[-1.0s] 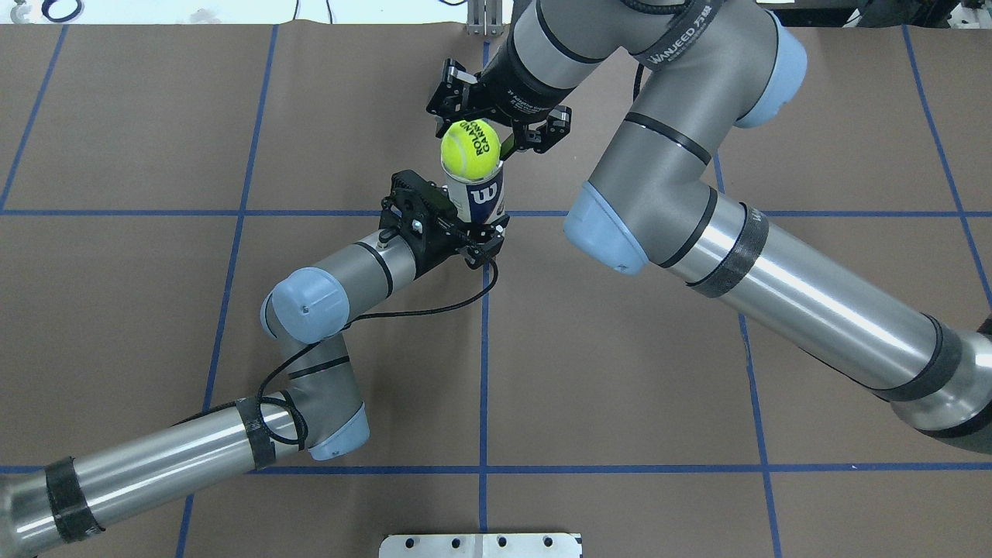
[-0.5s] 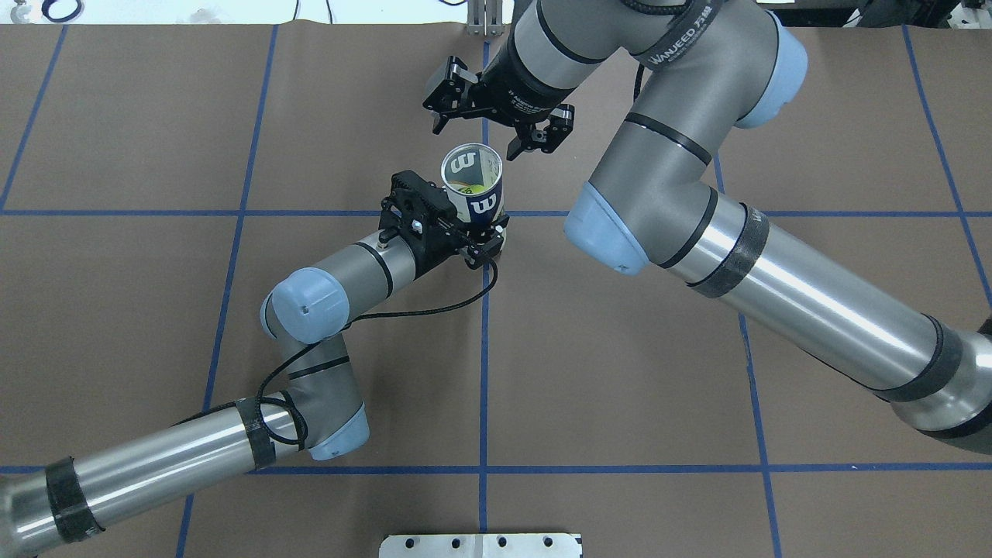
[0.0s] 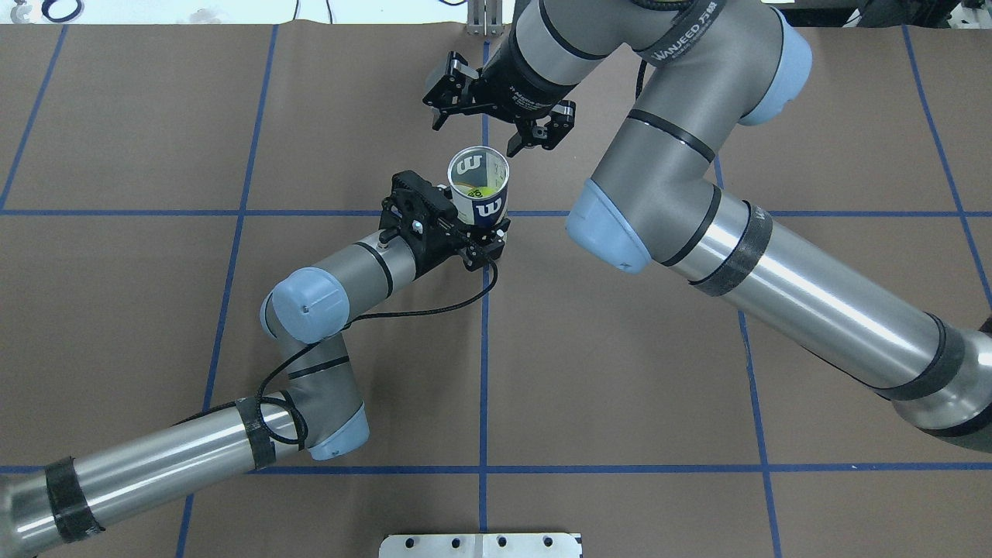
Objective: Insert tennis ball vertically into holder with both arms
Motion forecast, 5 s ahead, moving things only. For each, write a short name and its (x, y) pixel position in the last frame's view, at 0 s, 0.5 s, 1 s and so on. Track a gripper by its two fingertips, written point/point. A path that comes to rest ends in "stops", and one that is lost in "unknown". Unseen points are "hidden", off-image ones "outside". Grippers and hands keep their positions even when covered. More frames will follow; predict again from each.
robot's left gripper: (464, 188)/(507, 222) (467, 192)/(509, 227) (470, 193)/(513, 228) (464, 193)/(506, 229) (446, 199)/(489, 235) (417, 214)/(459, 252) (349, 195)/(395, 234) (244, 152)/(301, 186) (112, 123)/(177, 148) outside outside
robot's right gripper: (439, 125)/(507, 149) (441, 113)/(510, 138) (442, 106)/(510, 134) (443, 103)/(511, 133) (462, 74)/(532, 108) (529, 56)/(597, 90) (661, 55)/(722, 78) (798, 93)/(857, 97) (939, 152)/outside outside outside

